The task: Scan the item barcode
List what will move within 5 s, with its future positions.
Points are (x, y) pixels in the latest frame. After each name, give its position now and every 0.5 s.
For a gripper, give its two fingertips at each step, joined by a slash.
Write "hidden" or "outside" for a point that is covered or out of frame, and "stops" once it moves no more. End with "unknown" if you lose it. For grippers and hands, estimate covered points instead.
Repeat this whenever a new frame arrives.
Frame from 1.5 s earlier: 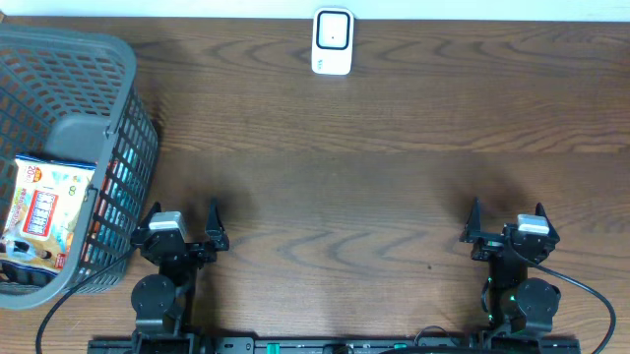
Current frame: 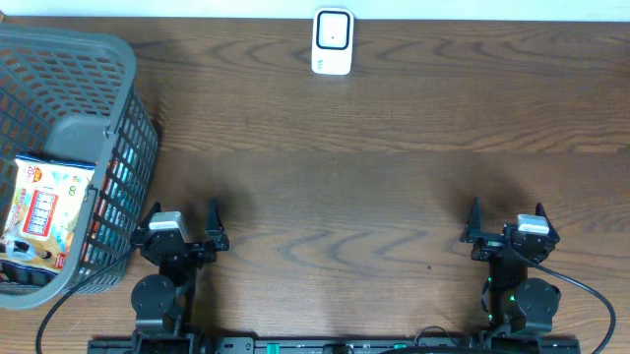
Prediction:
robot's left gripper: (163, 195)/(215, 195) (163, 195)/(215, 195) (163, 195)/(215, 195) (163, 195)/(215, 195) (163, 195)/(215, 195) (163, 195)/(215, 195) (202, 191)/(250, 209) (189, 145)/(242, 167) (146, 116)/(206, 116) (25, 164)/(35, 102) (68, 210)/(52, 160)

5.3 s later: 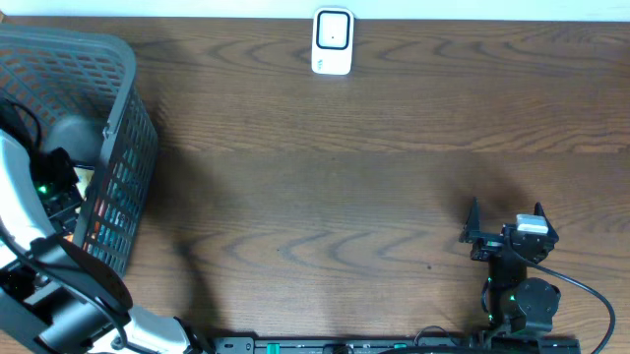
grey plastic basket: (67, 165) (70, 166) (75, 168) (80, 168) stops
blue mouthwash bottle: (110, 199) hidden hidden hidden (67, 154) (57, 144) (118, 132) (224, 146) (330, 160) (363, 172) (367, 175)
red snack bar: (102, 199) (101, 196) (103, 192) (109, 185) (110, 183) (110, 183) hidden hidden (110, 183) stops
pale yellow printed bag: (45, 213) (48, 213) (52, 209) (58, 199) stops
robot's left gripper: (92, 216)/(74, 174) (119, 224)/(100, 186) (125, 225)/(115, 205) (115, 210)/(112, 198) (49, 152)/(44, 137) (25, 128)/(20, 115) (121, 108)/(122, 98) (261, 96)/(271, 89) (342, 137)/(355, 134) (367, 148)/(378, 144) (362, 161)/(382, 152)

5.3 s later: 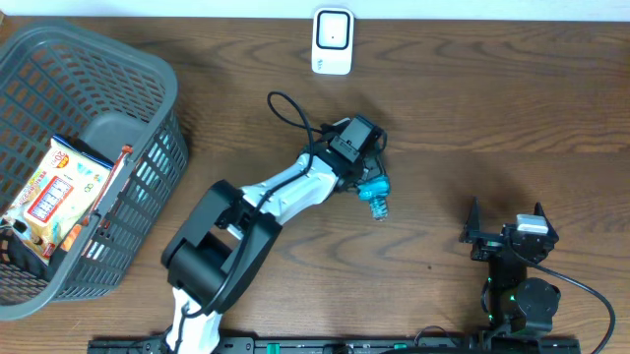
robot's left gripper: (356, 164)/(381, 155) (298, 142)/(333, 131) (193, 119)/(237, 98) (134, 132)/(178, 104) (84, 142)/(133, 99) (1, 191)/(23, 128) (86, 223)/(84, 174) (78, 235)/(84, 188) (78, 258)/(85, 212) (87, 247)/(89, 229) (63, 235)/(64, 220)

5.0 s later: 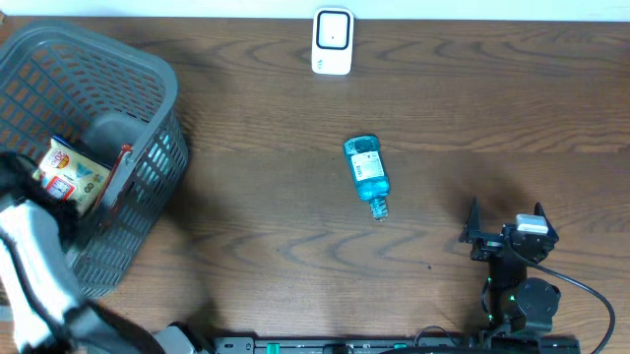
small orange tissue pack: hidden hidden (230, 111) (317, 152) (342, 189) stops
robot's left gripper: (63, 235)/(64, 220) (19, 135)/(20, 119) (240, 104)/(252, 97) (313, 142)/(326, 137) (334, 179)/(358, 173) (308, 149)/(348, 144) (135, 115)/(195, 89) (6, 196)/(40, 138) (65, 209)/(82, 160) (107, 224)/(114, 181) (121, 211)/(120, 169)

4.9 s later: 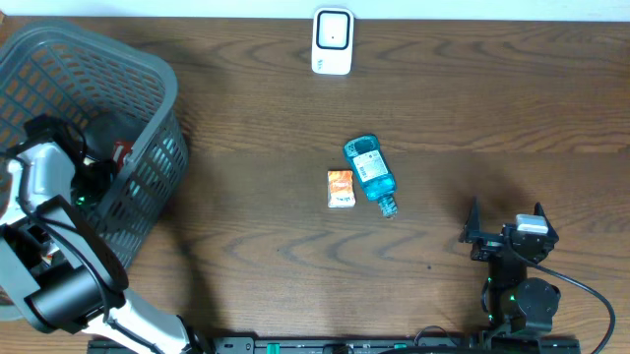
red snack bar: (115, 178) (118, 166) (119, 172) (119, 174) (118, 179) (118, 179) (67, 181) (173, 133) (290, 174) (299, 182) (308, 190)
robot's left gripper: (118, 217)/(116, 175) (126, 207)/(125, 165) (106, 195)/(107, 149) (80, 168)/(105, 128) (102, 176)/(133, 146) (125, 155)/(126, 154) (52, 142)/(53, 140) (188, 109)/(190, 108) (308, 147)/(309, 146) (324, 171)/(325, 170) (311, 180)/(346, 158)

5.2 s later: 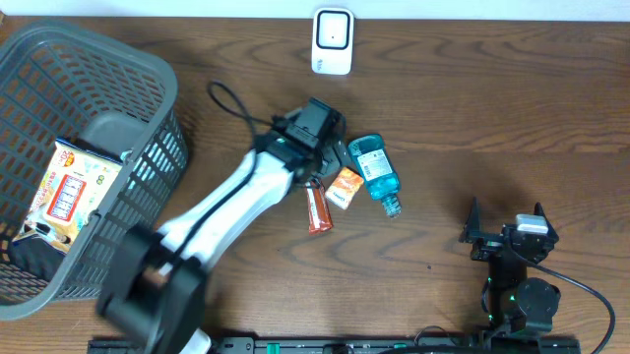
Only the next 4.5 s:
pale yellow printed bag: (68, 197) (68, 197) (68, 197) (68, 197) (69, 198) (56, 184) (48, 118) (157, 104) (249, 142) (280, 171)
robot's left gripper: (303, 156)/(343, 140) (56, 137)/(97, 84) outside/(8, 174) (10, 197)/(55, 168) (43, 206)/(84, 182) (80, 190)/(81, 189) outside (157, 109)/(158, 110) (255, 128)/(257, 128) (283, 150)/(284, 149)

